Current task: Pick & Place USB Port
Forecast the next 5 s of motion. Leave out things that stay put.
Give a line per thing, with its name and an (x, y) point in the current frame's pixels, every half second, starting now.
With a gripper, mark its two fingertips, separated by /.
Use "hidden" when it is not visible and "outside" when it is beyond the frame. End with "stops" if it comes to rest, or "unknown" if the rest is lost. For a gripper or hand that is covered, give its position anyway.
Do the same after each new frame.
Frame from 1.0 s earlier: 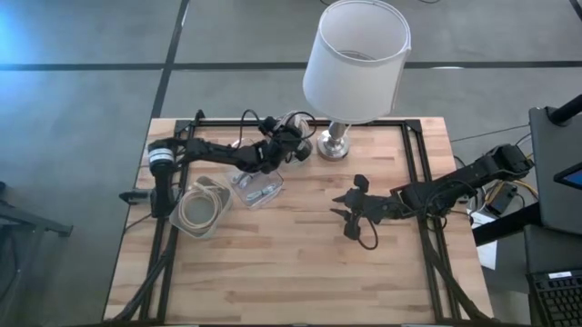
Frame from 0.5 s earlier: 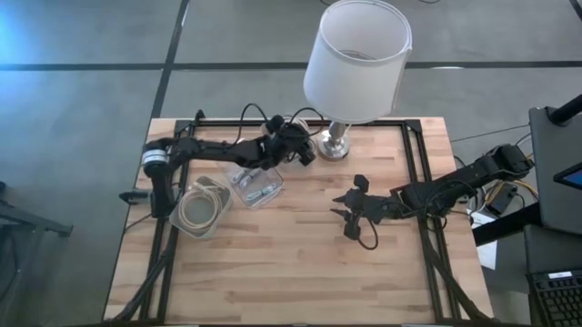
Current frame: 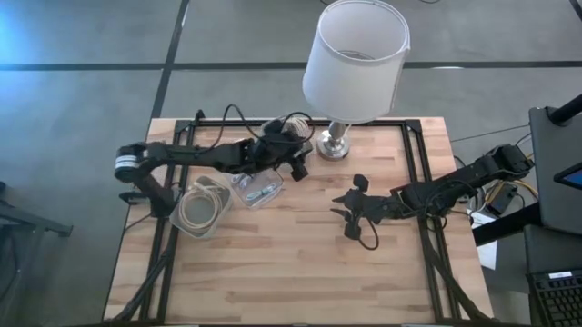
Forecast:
robot's left gripper: (303, 137)/(310, 148) (270, 153)/(275, 165) (242, 159)/(247, 171) (234, 162)/(238, 173) (234, 167)/(238, 178) (235, 170)/(238, 180) (234, 172)/(236, 179) (231, 172)/(233, 179) stops
robot's right gripper: (331, 209)/(332, 202) (331, 208)/(332, 201) (329, 205)/(329, 199) (340, 207)/(339, 200) (359, 200)/(359, 193) (361, 197)/(361, 191) (364, 186)/(364, 182) (367, 191)/(367, 189) (365, 193)/(365, 192) (361, 187)/(361, 186) (361, 187)/(361, 186)

